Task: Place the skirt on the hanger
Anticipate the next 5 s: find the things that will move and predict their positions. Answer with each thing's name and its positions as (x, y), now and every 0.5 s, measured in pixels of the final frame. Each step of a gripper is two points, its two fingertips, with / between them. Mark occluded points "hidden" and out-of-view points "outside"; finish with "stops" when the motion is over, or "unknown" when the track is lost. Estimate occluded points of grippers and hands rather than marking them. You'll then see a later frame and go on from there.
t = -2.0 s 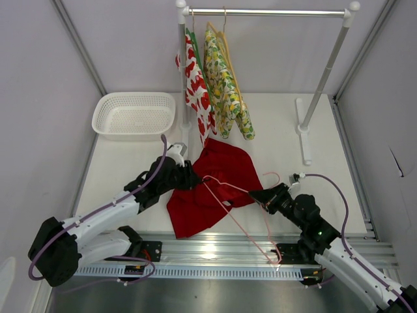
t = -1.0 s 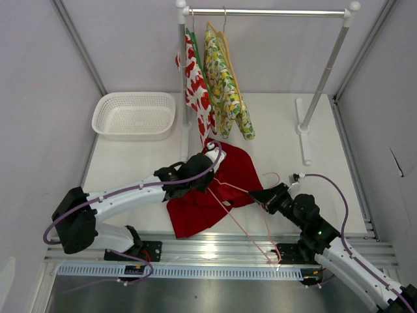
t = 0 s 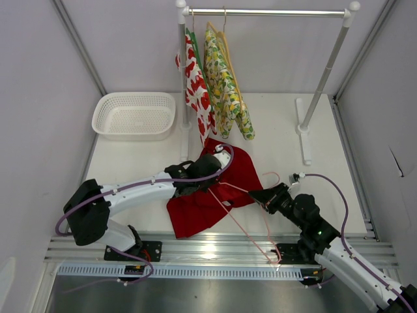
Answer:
robot's right gripper: (249, 192)/(249, 193) (250, 192)/(250, 192) (256, 191)/(257, 191) (258, 190)/(258, 191) (254, 191)/(254, 191) (252, 189)/(252, 189) (251, 189)/(251, 190) (250, 188)/(250, 188) (248, 188)/(248, 188) stops

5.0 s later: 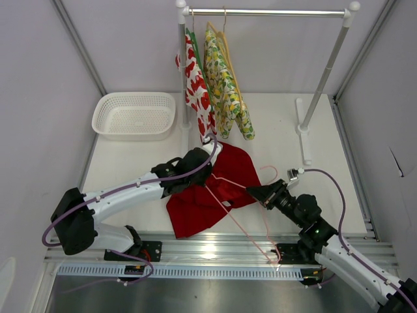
pink wire hanger: (246, 209) (245, 208) (246, 206) (242, 204) (235, 204) (228, 201) (224, 196) (221, 196) (220, 196) (221, 196) (220, 192)
robot's left gripper: (206, 173)/(206, 173) (207, 173)/(207, 173) (207, 169)/(207, 169) (205, 166)/(205, 166) (199, 168)/(199, 168) (191, 171)/(191, 171) (184, 174)/(185, 174) (167, 177)/(167, 177) (172, 174)/(172, 174) (178, 176)/(178, 176) (186, 177)/(186, 177)
robot's right gripper: (246, 188)/(246, 188) (246, 185)/(246, 186) (247, 182)/(247, 182) (246, 180)/(247, 180) (235, 183)/(235, 183) (227, 184)/(227, 184) (215, 178)/(215, 178) (213, 180)/(213, 180) (213, 180)/(213, 180) (213, 181)/(213, 181) (211, 177)/(211, 177)

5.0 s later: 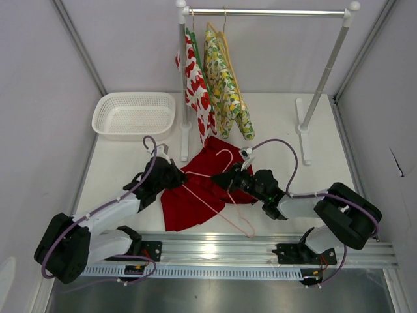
pink wire hanger: (220, 192) (218, 189) (219, 187) (221, 188) (220, 192) (221, 192) (221, 192) (221, 190) (218, 185) (214, 177) (212, 171)
robot's left gripper: (186, 177)/(186, 177) (187, 178)/(187, 178) (191, 177)/(191, 177) (188, 174)/(196, 178) (197, 169)/(208, 178) (211, 179)/(217, 187) (216, 183)/(218, 186) (217, 186)/(218, 187) (214, 182)/(214, 182) (210, 175)/(210, 175) (209, 168)/(209, 168)
robot's right gripper: (211, 176)/(211, 176) (208, 174)/(208, 174) (210, 171)/(210, 171) (212, 175)/(212, 174) (215, 178)/(215, 178) (217, 179)/(217, 178) (217, 179)/(217, 179) (218, 180)/(218, 179) (225, 176)/(234, 172) (249, 172)/(260, 172) (252, 202)/(257, 203)

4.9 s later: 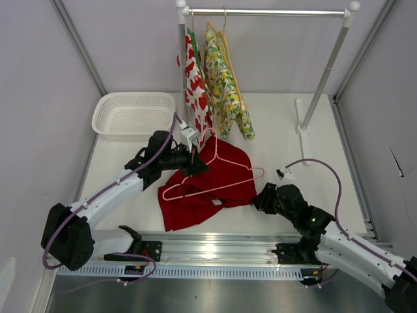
pink wire hanger: (212, 171) (212, 171) (212, 171) (212, 171) (213, 171) (214, 174) (215, 177) (216, 178) (217, 178) (218, 179) (221, 180)
robot's left gripper: (209, 168)/(209, 168) (209, 168)/(209, 168) (208, 168)/(208, 168) (209, 168)/(209, 168) (209, 169)/(209, 169) (209, 174)/(209, 174) (211, 176)/(211, 176) (213, 177)/(213, 177) (214, 174)/(214, 174) (216, 175)/(216, 175) (218, 179)/(218, 179)
robot's right gripper: (252, 199)/(258, 200) (253, 208)/(258, 210) (251, 201)/(256, 203) (254, 200)/(254, 200) (266, 188)/(266, 188) (268, 180)/(268, 180) (270, 181)/(270, 181) stops

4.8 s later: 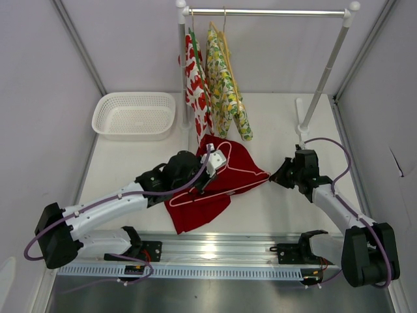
dark red skirt: (214, 181) (217, 180) (219, 179) (220, 179) (221, 180) (223, 180) (222, 180) (223, 179) (225, 181) (226, 182) (228, 182)
pink wire hanger: (220, 179) (224, 182) (226, 180) (227, 179) (227, 177) (228, 176) (226, 171) (224, 168) (223, 162) (227, 161) (235, 170)
robot's left gripper: (217, 177)/(217, 177) (222, 182)/(222, 182) (225, 180)/(225, 180) (227, 177)/(227, 177) (228, 172)/(228, 172) (227, 171)/(227, 171) (223, 166)/(223, 166) (218, 162)/(218, 162) (218, 159)/(218, 159) (214, 151)/(214, 151) (223, 168)/(223, 168)
robot's right gripper: (271, 177)/(271, 177) (273, 179)/(273, 179) (275, 180)/(275, 180) (275, 180)/(275, 180) (274, 180)/(274, 180) (276, 178)/(276, 178) (275, 167)/(275, 167) (275, 163)/(275, 163) (280, 157)/(280, 157) (284, 159)/(284, 159) (286, 158)/(286, 158)

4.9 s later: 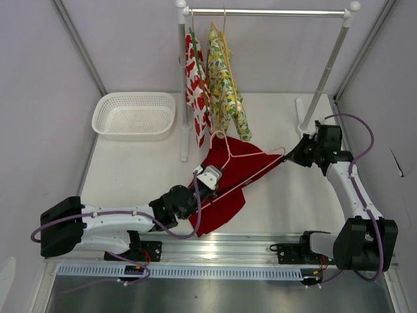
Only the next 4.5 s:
pink wire hanger: (234, 170) (236, 172) (238, 174) (238, 176) (238, 178) (239, 179) (239, 180) (240, 181) (238, 173) (237, 166)
robot's left gripper: (224, 167)/(224, 167) (225, 166)/(225, 166) (229, 171)/(229, 171) (229, 173)/(229, 173) (230, 175)/(230, 175) (231, 177)/(231, 177) (234, 180)/(234, 180) (236, 178)/(236, 178) (231, 171)/(231, 171) (226, 165)/(226, 165)
robot's right gripper: (287, 156)/(287, 156) (285, 160)/(285, 160) (285, 160)/(285, 160) (286, 160)/(286, 160) (285, 161)/(285, 161) (284, 156)/(284, 156) (281, 157)/(281, 157) (274, 157)/(274, 157) (274, 149)/(274, 149) (275, 140)/(275, 140)

